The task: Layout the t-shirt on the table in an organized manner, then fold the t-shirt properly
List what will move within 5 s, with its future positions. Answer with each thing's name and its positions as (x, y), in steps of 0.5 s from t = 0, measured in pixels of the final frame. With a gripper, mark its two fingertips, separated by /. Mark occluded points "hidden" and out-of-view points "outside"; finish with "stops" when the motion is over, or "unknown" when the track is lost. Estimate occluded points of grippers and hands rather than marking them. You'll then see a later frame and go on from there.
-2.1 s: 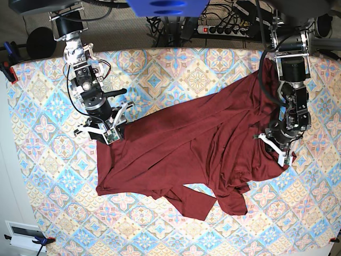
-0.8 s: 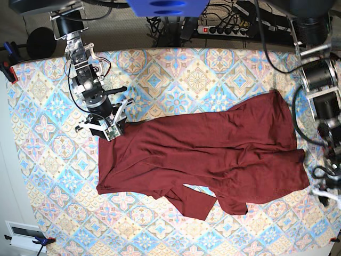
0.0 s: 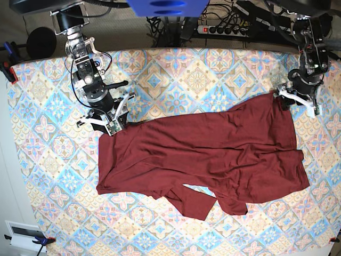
dark red t-shirt: (209, 157) (209, 157) (204, 165) (210, 164) (214, 162) (214, 162) (213, 162) (184, 161) (164, 160) (164, 160) (165, 167)
robot's left gripper: (294, 106)/(281, 109) (277, 109)/(276, 109) (322, 162)/(322, 162) (335, 157)/(333, 158) (340, 147)/(338, 149) (336, 137)/(334, 139) (328, 135)/(326, 136) (315, 124)/(313, 125) (271, 117)/(261, 117) (230, 126)/(218, 125) (266, 168)/(265, 169)
robot's right gripper: (121, 127)/(111, 131) (121, 128)/(111, 132) (121, 130)/(111, 135) (123, 125)/(113, 130) (127, 153)/(117, 154) (120, 146)/(110, 145) (113, 149)/(111, 148) (54, 181)/(54, 181) (42, 183)/(42, 183) stops

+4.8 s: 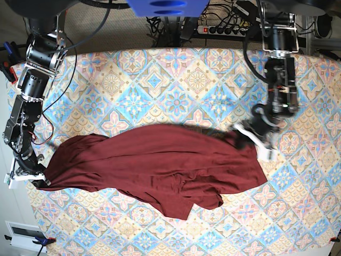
dark red t-shirt: (163, 165) (169, 169) (174, 172) (181, 163) (181, 164) (181, 165) (181, 165) (181, 165) (182, 165) (197, 168) (210, 168)
robot's left gripper: (233, 143)/(232, 143) (306, 188)/(305, 188) (299, 157)/(298, 157) (286, 133)/(285, 133) (288, 142)/(287, 142) (300, 144)/(294, 145) (305, 126)/(295, 128) (301, 125)/(291, 127) (296, 124)/(286, 126) (288, 126)/(278, 128) (288, 123)/(277, 125)
robot's right gripper: (43, 183)/(42, 182) (45, 179)/(45, 179) (53, 173)/(53, 173) (72, 174)/(63, 170) (87, 156)/(77, 156) (106, 133)/(96, 138) (112, 137)/(103, 144) (107, 135)/(98, 143) (107, 149)/(106, 149) (134, 175)/(134, 175) (184, 208)/(183, 209)

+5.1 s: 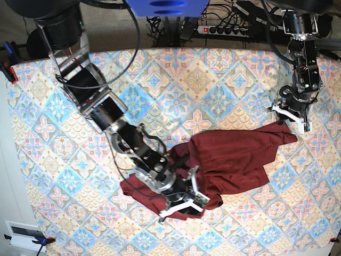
robot's right gripper: (194, 209)/(193, 211) (205, 190)/(199, 200) (150, 174)/(143, 182) (132, 166)/(125, 173) (128, 162)/(121, 169) (138, 157)/(131, 164) (138, 162)/(129, 166) (137, 169)/(128, 173) (142, 166)/(134, 170) (147, 162)/(147, 162) (161, 153)/(161, 153)

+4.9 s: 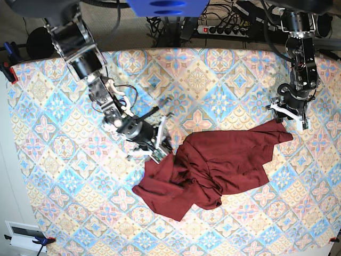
dark red t-shirt: (213, 167) (209, 167) (208, 166) (208, 166) (208, 166) (211, 163) (210, 159) (204, 150) (211, 148) (213, 149) (210, 149)
robot's left gripper: (285, 120)/(275, 122) (285, 120)/(275, 122) (285, 120)/(274, 122) (284, 120)/(274, 122) (284, 120)/(274, 122) (284, 120)/(274, 122) (284, 120)/(274, 122) (284, 120)/(274, 122) (283, 112)/(273, 114) (281, 109)/(273, 110) (251, 104)/(242, 102)
robot's right gripper: (168, 154)/(168, 154) (157, 136)/(155, 138) (153, 140)/(144, 150) (155, 173)/(145, 182) (155, 170)/(150, 174) (172, 162)/(172, 162) (165, 115)/(165, 116) (211, 65)/(211, 66) (243, 81)/(243, 82) (194, 140)/(194, 140) (136, 152)/(135, 153)

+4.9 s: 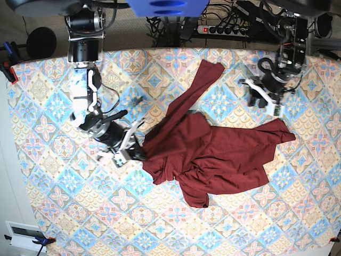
dark red t-shirt: (210, 149) (209, 150) (209, 151) (209, 150) (209, 150) (209, 151) (215, 147) (219, 149) stops
robot's left gripper: (260, 108)/(251, 106) (219, 97)/(210, 93) (203, 99)/(194, 95) (197, 88)/(188, 84) (190, 87)/(185, 84) (234, 108)/(233, 108) (302, 114)/(301, 114) outside outside outside/(340, 87) outside/(340, 88)
robot's right gripper: (147, 154)/(146, 155) (133, 156)/(130, 158) (134, 151)/(131, 154) (134, 149)/(130, 151) (134, 149)/(130, 152) (134, 149)/(131, 152) (142, 145)/(139, 148) (154, 138)/(151, 141) (152, 136)/(147, 142) (155, 156)/(150, 162) (172, 155)/(165, 164)

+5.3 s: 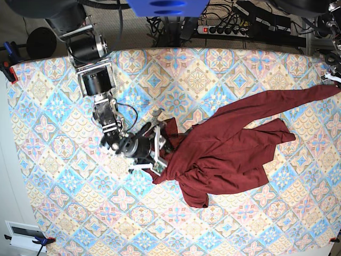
dark red t-shirt: (221, 148) (221, 148) (221, 148) (221, 148) (221, 147) (219, 146) (216, 145) (213, 144) stops
robot's left gripper: outside/(340, 88) outside/(340, 88) (339, 85)/(338, 86) (339, 85)/(338, 86) (340, 90)/(339, 90) (336, 91)/(336, 92) (325, 91)/(324, 91) stops
robot's right gripper: (168, 147)/(161, 156) (170, 153)/(163, 162) (170, 153)/(163, 162) (167, 157)/(167, 158) (169, 172)/(169, 173) (112, 149)/(112, 149) (83, 121)/(83, 121) (132, 122)/(128, 131) (129, 127)/(126, 135) (121, 149)/(114, 154) (141, 137)/(134, 142)

